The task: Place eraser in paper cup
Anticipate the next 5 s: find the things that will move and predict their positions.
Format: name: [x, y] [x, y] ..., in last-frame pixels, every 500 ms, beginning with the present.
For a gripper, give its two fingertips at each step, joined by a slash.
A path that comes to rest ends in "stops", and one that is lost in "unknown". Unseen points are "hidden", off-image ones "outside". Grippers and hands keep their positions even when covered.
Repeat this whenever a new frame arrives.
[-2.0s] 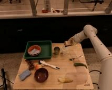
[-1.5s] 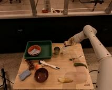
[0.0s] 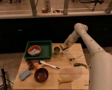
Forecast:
robot's right gripper: [67, 47]/[66, 46] [66, 48]/[65, 47] [69, 50]/[64, 44] [70, 51]/[63, 43] [70, 51]/[63, 43] [70, 51]/[63, 43] [70, 50]/[64, 42] [70, 50]/[63, 42] stops

